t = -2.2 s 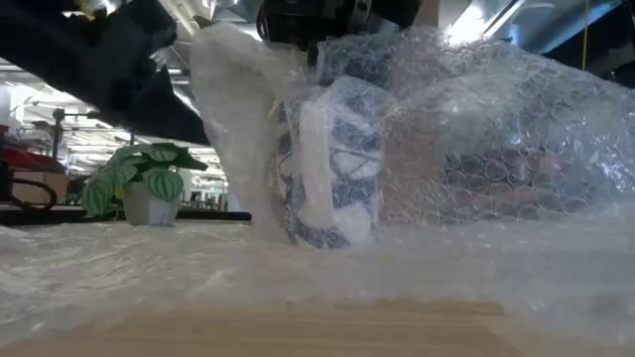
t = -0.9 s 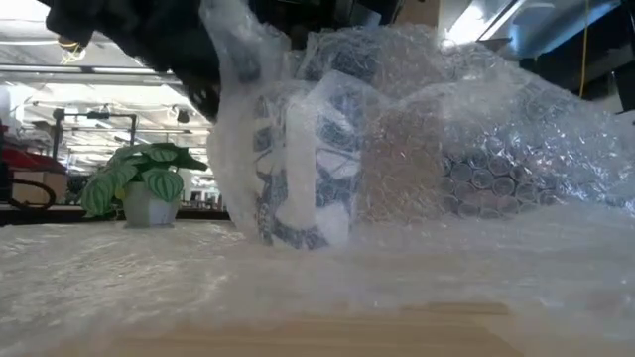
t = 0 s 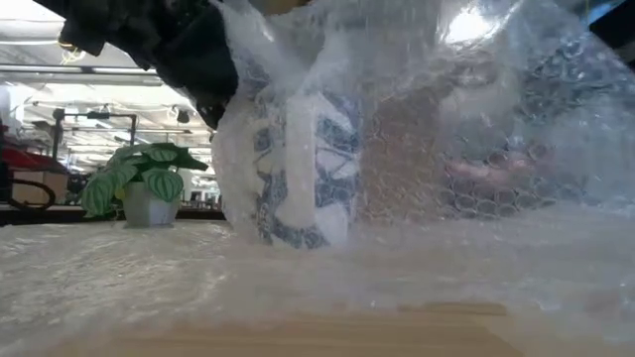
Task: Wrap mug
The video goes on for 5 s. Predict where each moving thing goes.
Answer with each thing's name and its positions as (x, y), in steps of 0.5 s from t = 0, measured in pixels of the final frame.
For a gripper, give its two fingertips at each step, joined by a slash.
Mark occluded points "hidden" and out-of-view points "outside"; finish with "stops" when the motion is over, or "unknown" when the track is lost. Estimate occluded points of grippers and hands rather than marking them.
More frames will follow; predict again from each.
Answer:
left gripper: (282, 107)/(272, 114) (285, 111)/(275, 118) (284, 112)/(274, 119) (257, 94)/(248, 100) (213, 64)/(205, 69) (278, 36)/(266, 44) (281, 61)/(270, 69) (284, 87)/(273, 95) (288, 113)/(277, 120) (267, 91)/(258, 99) (247, 70)/(239, 77)

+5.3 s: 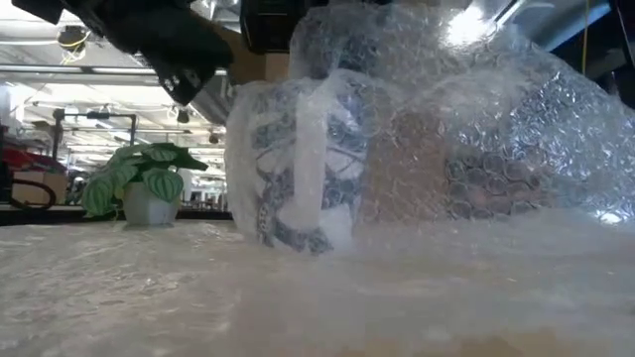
blue and white patterned mug: (309, 171) (300, 169) (290, 166) stops
clear bubble wrap sheet: (417, 131) (414, 128) (409, 125) (409, 123) (409, 122) (409, 121) (409, 121) (409, 121) (407, 119) (406, 117) (403, 115)
left gripper: (234, 57)/(227, 64) (256, 69)/(248, 79) (286, 107)/(276, 115) (281, 107)/(271, 115) (280, 107)/(270, 115) (280, 107)/(270, 115) (280, 107)/(270, 115) (280, 109)/(270, 117) (281, 109)/(271, 117) (283, 109)/(273, 117) (278, 78)/(267, 84)
right gripper: (320, 113)/(339, 113) (313, 107)/(332, 107) (305, 89)/(324, 89) (314, 65)/(333, 66) (381, 69)/(398, 74) (448, 74)/(463, 83) (484, 78)/(504, 90) (536, 111)/(562, 122) (546, 90)/(569, 100) (546, 55)/(564, 63) (551, 43)/(566, 50)

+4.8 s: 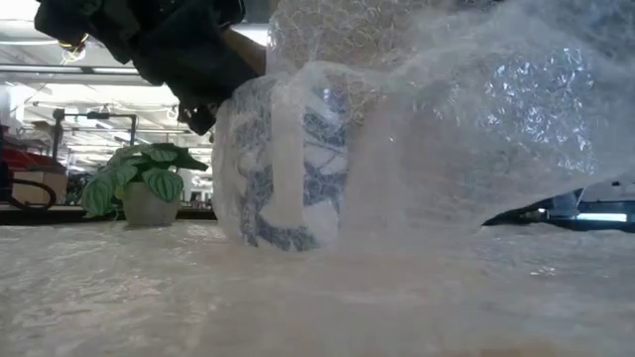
blue and white patterned mug: (291, 166) (292, 166) (292, 167) (291, 167) (291, 167) (290, 168) (289, 168) (285, 168) (277, 167) (271, 165) (269, 164)
clear bubble wrap sheet: (405, 115) (401, 115) (397, 116) (395, 117) (391, 118) (385, 118) (381, 118) (378, 118) (372, 117) (366, 112) (363, 109)
left gripper: (284, 109)/(274, 117) (269, 31)/(257, 36) (254, 15)/(241, 19) (238, 41)/(226, 45) (215, 55)/(204, 60) (184, 39)/(177, 48) (198, 36)/(191, 47) (233, 50)/(226, 62) (259, 87)/(250, 98) (259, 105)/(249, 114) (253, 107)/(243, 116)
right gripper: (546, 35)/(561, 42) (560, 56)/(574, 63) (499, 57)/(514, 63) (389, 45)/(405, 50) (300, 48)/(317, 52) (296, 96)/(314, 98) (294, 107)/(312, 109) (290, 107)/(308, 109) (282, 103)/(300, 105) (280, 69)/(297, 71) outside

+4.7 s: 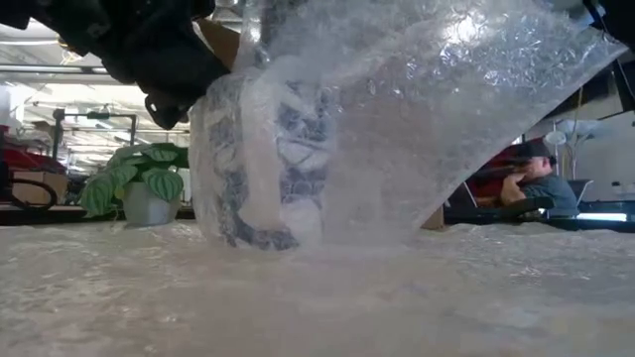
blue and white patterned mug: (269, 164) (269, 164) (269, 164) (260, 161) (256, 157) (258, 157) (261, 158) (276, 156) (292, 155) (304, 156) (308, 156)
clear bubble wrap sheet: (364, 110) (362, 108) (362, 108) (350, 106) (291, 107) (266, 110) (253, 114) (270, 114) (292, 115) (308, 118) (311, 118)
left gripper: (254, 107)/(244, 116) (253, 107)/(243, 116) (253, 107)/(243, 116) (232, 107)/(222, 117) (205, 107)/(193, 117) (202, 98)/(191, 107) (207, 86)/(196, 95) (231, 82)/(220, 91) (258, 79)/(247, 88) (278, 79)/(267, 88) (283, 79)/(272, 88)
right gripper: (281, 48)/(299, 50) outside outside (516, 64)/(541, 71) outside outside outside outside outside (323, 25)/(341, 26) (323, 38)/(341, 39)

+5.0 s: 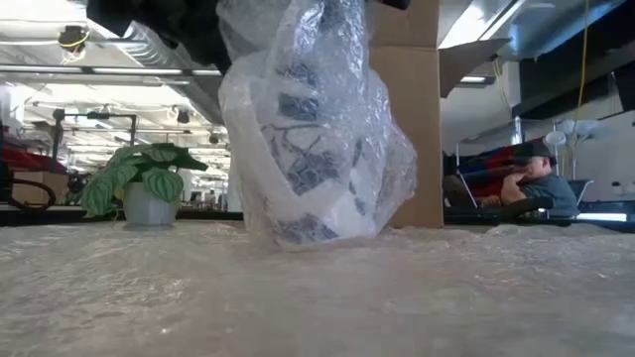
blue and white patterned mug: (308, 156) (313, 156) (313, 157) (316, 161) (331, 168) (332, 169) (332, 169) (328, 169) (321, 169) (300, 167) (293, 166)
clear bubble wrap sheet: (311, 118) (314, 118) (313, 116) (316, 117) (343, 127) (342, 132) (343, 130) (338, 131) (328, 132) (309, 133) (301, 133)
left gripper: (283, 79)/(272, 88) (288, 81)/(277, 90) (289, 67)/(278, 76) (269, 18)/(258, 27) (213, 5)/(205, 14) (217, 76)/(209, 86) (253, 129)/(246, 138) (256, 120)/(248, 128) (236, 68)/(228, 78) (248, 60)/(240, 71) (272, 30)/(263, 41)
right gripper: (323, 38)/(341, 39) (327, 48)/(345, 49) (319, 55)/(337, 56) (321, 64)/(339, 65) (352, 84)/(370, 84) (344, 105)/(362, 105) (345, 104)/(363, 105) (341, 104)/(359, 106) (334, 105)/(352, 107) (311, 104)/(329, 106) (303, 104)/(321, 106)

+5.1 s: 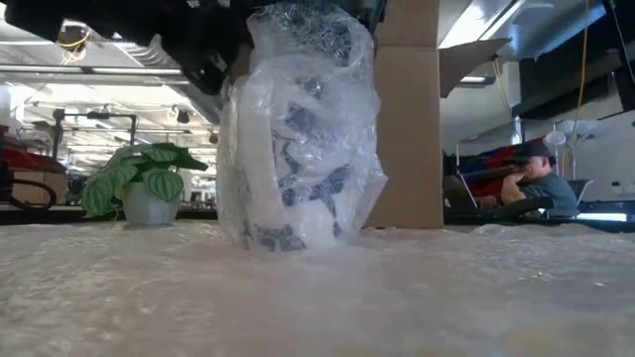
blue and white patterned mug: (293, 166) (290, 166) (288, 166) (288, 166) (289, 166) (290, 166) (291, 167) (290, 167) (281, 165) (266, 163) (265, 163)
clear bubble wrap sheet: (301, 133) (298, 133) (296, 131) (296, 127) (300, 125) (304, 124) (307, 125) (304, 128) (294, 129) (280, 128) (279, 127)
left gripper: (277, 23)/(268, 34) (279, 38)/(270, 49) (277, 78)/(267, 89) (279, 82)/(269, 93) (278, 79)/(268, 90) (276, 64)/(266, 75) (228, 23)/(218, 35) (191, 52)/(181, 64) (190, 77)/(181, 87) (231, 84)/(221, 94) (243, 79)/(233, 90)
right gripper: (303, 104)/(320, 106) (299, 103)/(317, 105) (298, 92)/(316, 94) (309, 49)/(326, 51) (311, 26)/(329, 28) (302, 34)/(321, 36) (299, 54)/(318, 56) (293, 85)/(311, 86) (279, 102)/(297, 102) (263, 99)/(281, 99) (262, 99)/(280, 99)

